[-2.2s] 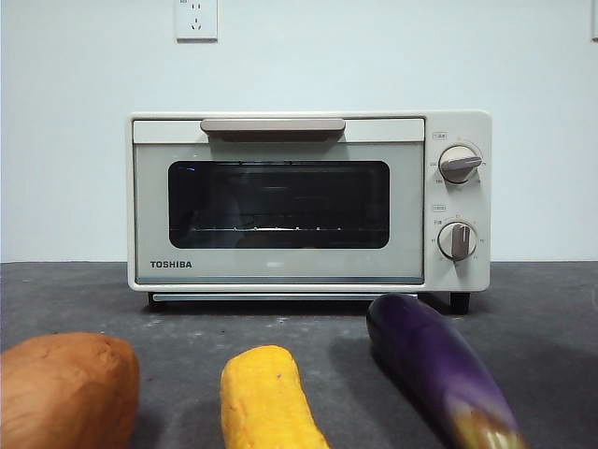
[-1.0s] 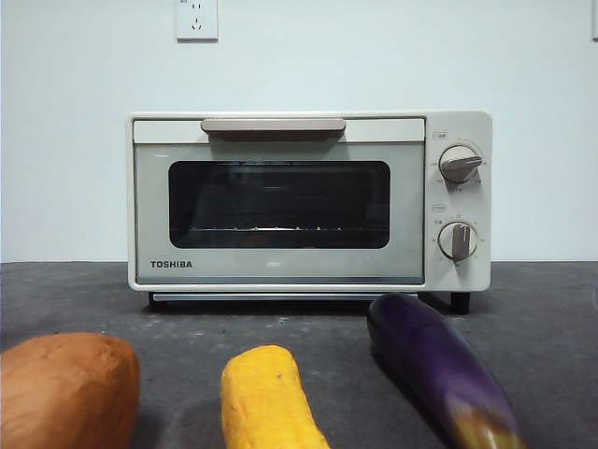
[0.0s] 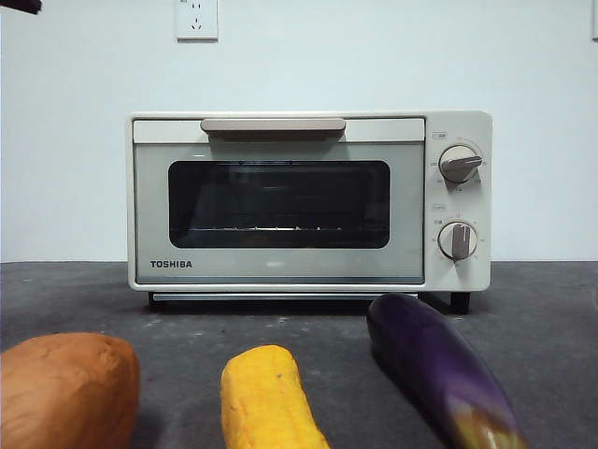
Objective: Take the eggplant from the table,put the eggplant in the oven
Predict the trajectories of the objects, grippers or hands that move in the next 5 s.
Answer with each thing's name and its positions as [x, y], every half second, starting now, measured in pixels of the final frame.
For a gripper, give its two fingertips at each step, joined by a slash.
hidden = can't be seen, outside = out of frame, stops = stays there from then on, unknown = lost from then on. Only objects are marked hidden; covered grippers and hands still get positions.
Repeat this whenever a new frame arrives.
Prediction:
purple eggplant: [441, 372] [441, 372] [441, 372] [441, 372] [464, 355] [519, 175] [554, 126] [533, 103] [453, 80] [315, 144] [301, 204]
oven door with glass window: [278, 200] [278, 200] [278, 200] [278, 200] [278, 200] [278, 200] [278, 200] [273, 225] [271, 302] stops
left gripper: [37, 12]/[40, 5] [69, 24]/[72, 16] [83, 33]/[87, 26] [84, 34]/[88, 26] [85, 37]/[89, 29] [196, 72]/[200, 65] [259, 117]/[265, 112] [213, 162]/[222, 156] [161, 76]/[170, 71] [44, 45]/[52, 39] outside
right gripper: outside [528, 25]/[584, 100] [411, 287]/[499, 307] [358, 318]/[460, 333] [396, 345]/[469, 335] [468, 181]/[531, 168] [550, 151]/[595, 141] [489, 111]/[548, 96] [391, 67]/[448, 56] [288, 164]/[308, 145] [276, 224]/[295, 204]

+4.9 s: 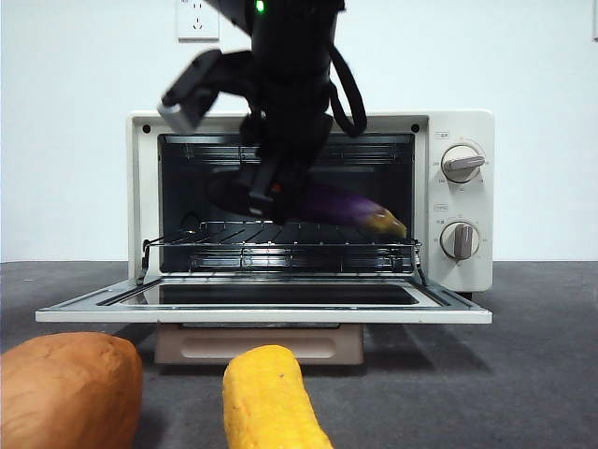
purple eggplant: [301, 201] [303, 213] [303, 213] [303, 213] [303, 213] [305, 212] [306, 208] hidden [311, 206] stops
oven door with glass window: [271, 302] [271, 302] [271, 302] [271, 302] [271, 302] [273, 297] [277, 258] [280, 217] [282, 200] stops
left gripper: outside outside [4, 175]/[11, 169] [44, 304]/[52, 298] [68, 339]/[75, 331] [67, 339]/[75, 330] [93, 296]/[100, 288] [128, 214]/[134, 207] [150, 146]/[155, 140] [135, 118]/[140, 112] [103, 53]/[109, 46]
right gripper: [278, 223]/[295, 202] [269, 228]/[291, 210] [242, 163]/[256, 138] outside outside outside outside outside outside outside outside

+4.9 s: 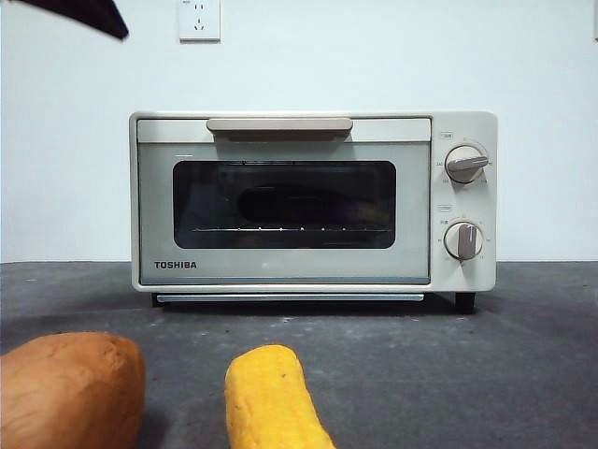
left gripper: [122, 39]/[128, 33] [56, 88]/[62, 80] [23, 117]/[29, 107] [16, 126]/[21, 116] outside outside outside outside outside outside outside
right gripper: outside [511, 84]/[517, 93] [512, 94]/[517, 103] [513, 104]/[518, 114] [513, 104]/[518, 113] [513, 103]/[518, 112] [512, 102]/[517, 111] [512, 102]/[517, 111] outside outside outside

